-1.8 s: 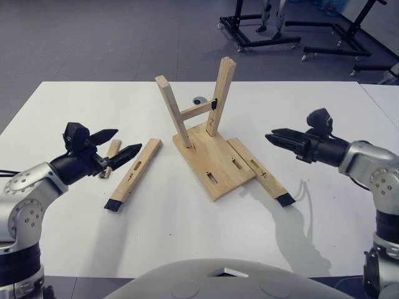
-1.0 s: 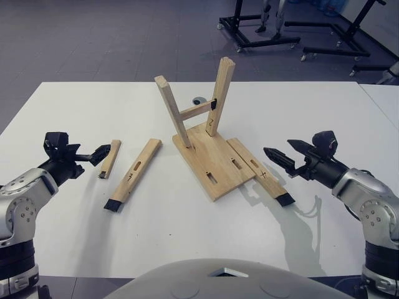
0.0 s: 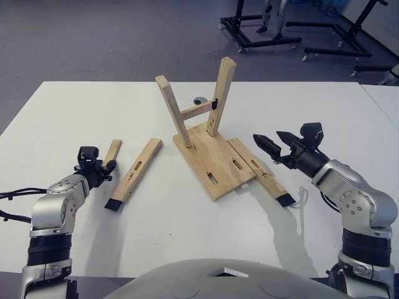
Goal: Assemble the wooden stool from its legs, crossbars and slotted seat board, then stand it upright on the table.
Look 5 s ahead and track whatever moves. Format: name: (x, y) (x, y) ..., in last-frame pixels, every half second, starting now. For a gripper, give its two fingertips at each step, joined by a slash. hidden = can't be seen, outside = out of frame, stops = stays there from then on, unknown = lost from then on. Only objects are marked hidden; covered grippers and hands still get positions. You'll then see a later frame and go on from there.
short wooden crossbar: (110, 159) (114, 158) hidden hidden hidden (212, 2) (213, 4) (215, 4) (220, 3) (298, 4) (300, 82)
left gripper: (100, 160)/(115, 161) (106, 159)/(118, 160) (141, 93)/(154, 93) (176, 26)/(190, 27) (203, 0)/(214, 1) (211, 0)/(223, 4) (213, 0)/(224, 7) (213, 0)/(224, 9) (168, 0)/(192, 4) (45, 0)/(75, 0) (16, 40)/(49, 37)
right gripper: (253, 135)/(276, 131) (251, 136)/(273, 133) outside outside (226, 0)/(244, 0) (215, 0)/(236, 0) (217, 0)/(234, 0) (224, 0)/(234, 0) (234, 0)/(243, 0) outside outside

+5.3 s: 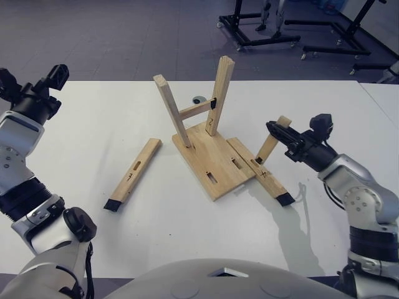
short wooden crossbar: (273, 140) (274, 138) (270, 143) (272, 145) (273, 146) (272, 142) (274, 132) (272, 129) stops
wooden leg marked 4: (260, 171) (260, 171) (260, 171) (261, 172) (263, 172) (265, 165) (265, 152) (264, 150) stops
left gripper: (28, 70)/(64, 65) (38, 81)/(82, 72) (43, 86)/(88, 76) (45, 89)/(90, 79) (48, 89)/(94, 79) (52, 88)/(97, 79) (54, 87)/(99, 78) (56, 88)/(101, 78) (57, 89)/(102, 80) stops
right gripper: (266, 124)/(273, 121) (267, 122)/(274, 119) (264, 127)/(271, 124) (266, 130)/(273, 127) (268, 131)/(275, 129) (266, 127)/(273, 125) (271, 118)/(279, 116) (269, 115)/(277, 113) (262, 126)/(275, 126) (258, 130)/(278, 129) (265, 108)/(282, 106)

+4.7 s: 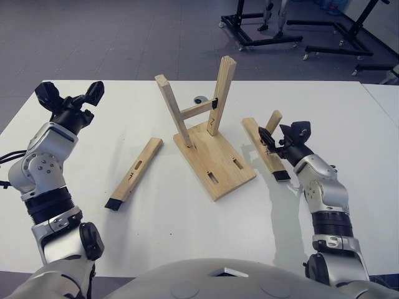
left gripper: (59, 91)/(102, 82) (59, 91)/(103, 81) (60, 92)/(103, 80) (62, 92)/(104, 80) (62, 92)/(105, 80) (63, 92)/(105, 81) (66, 95)/(108, 84) (66, 95)/(108, 83) (39, 100)/(80, 88) (42, 105)/(83, 93) (46, 101)/(87, 89)
right gripper: (259, 127)/(280, 125) (269, 96)/(284, 94) (280, 65)/(287, 63) (281, 52)/(287, 51) (282, 46)/(288, 45) (286, 41)/(293, 41) (274, 77)/(281, 77) (295, 59)/(301, 59) (306, 120)/(311, 117) (275, 141)/(298, 138) (261, 153)/(287, 147)

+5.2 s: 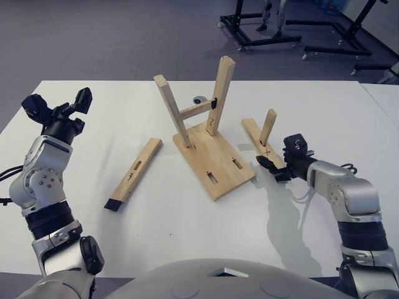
short wooden crossbar: (267, 127) (275, 119) (296, 95) (317, 72) (343, 20) (304, 6) (267, 10) (252, 18) (251, 22) (248, 24) (244, 25)
wooden leg marked 4: (266, 150) (268, 143) (277, 122) (285, 101) (296, 56) (264, 47) (229, 53) (211, 62) (206, 61) (201, 60) (196, 60)
left gripper: (47, 100)/(89, 88) (49, 89)/(86, 81) (57, 65)/(81, 70) (65, 41)/(76, 58) (88, 1)/(103, 19) (161, 0)/(179, 4) (199, 0)/(209, 7) (213, 0)/(219, 7) (218, 1)/(216, 8) (218, 4)/(212, 11) (213, 9)/(206, 14)
right gripper: (256, 157)/(284, 149) (260, 155)/(283, 150) (274, 138)/(293, 133) (288, 122)/(304, 116) (303, 89)/(319, 81) (274, 82)/(288, 72) (241, 88)/(254, 77) (226, 97)/(238, 86) (224, 100)/(235, 90) (223, 105)/(232, 93) (222, 110)/(230, 95)

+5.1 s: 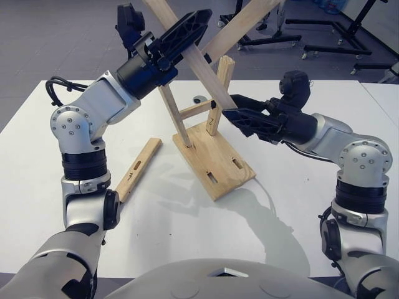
short wooden crossbar: (243, 25) (234, 33) (222, 38) (210, 58) (200, 73) (195, 89) (195, 110) (197, 126) (201, 140) (202, 140) (201, 144)
wooden leg marked 4: (195, 60) (185, 59) (174, 61) (167, 78) (157, 88) (147, 100) (148, 118) (153, 131) (158, 143) (160, 143) (160, 146)
slotted stool seat with two legs: (207, 141) (207, 141) (207, 141) (205, 141) (200, 140) stops
left gripper: (212, 10)/(204, 15) (209, 21)/(198, 23) (200, 28)/(187, 29) (191, 49)/(179, 49) (182, 65)/(171, 62) (176, 86)/(166, 75) (175, 110)/(168, 96) (177, 126)/(173, 111) (181, 140)/(178, 123) (183, 140)/(180, 124) (183, 145)/(180, 128)
right gripper: (222, 111)/(229, 95) (237, 140)/(249, 121) (246, 153)/(260, 130) (244, 164)/(256, 138) (231, 176)/(243, 149) (235, 167)/(250, 144) (240, 157)/(256, 136) (238, 156)/(252, 134) (236, 158)/(250, 136) stops

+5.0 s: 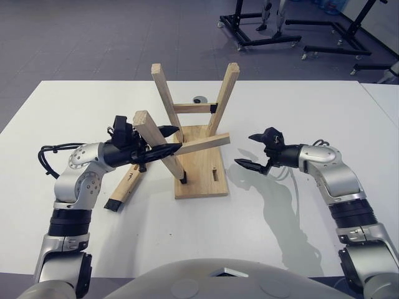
short wooden crossbar: (201, 144) (205, 154) (203, 153) (204, 156) (203, 156) (200, 153) (201, 152) (204, 160) (204, 168) stops
wooden leg marked 4: (160, 146) (165, 153) (166, 154) (168, 154) (165, 155) (163, 153) (164, 152) (166, 161) (165, 172) stops
slotted stool seat with two legs: (198, 139) (198, 139) (193, 135) (196, 137) (195, 136) (193, 135) (194, 134) (193, 138) (188, 143) stops
left gripper: (183, 145)/(180, 128) (189, 156)/(186, 138) (190, 160)/(186, 143) (191, 162)/(189, 145) (188, 164)/(187, 146) (186, 161)/(184, 144) (186, 160)/(184, 143) (185, 176)/(182, 156) (178, 196)/(173, 169) (164, 185)/(153, 157) (143, 164)/(119, 147)
right gripper: (234, 160)/(248, 138) (234, 160)/(248, 138) (231, 165)/(246, 143) (229, 163)/(245, 142) (229, 163)/(244, 141) (228, 164)/(244, 143) (227, 164)/(244, 145) (227, 165)/(243, 145) (227, 166)/(243, 146) (230, 168)/(247, 148) (235, 169)/(254, 151)

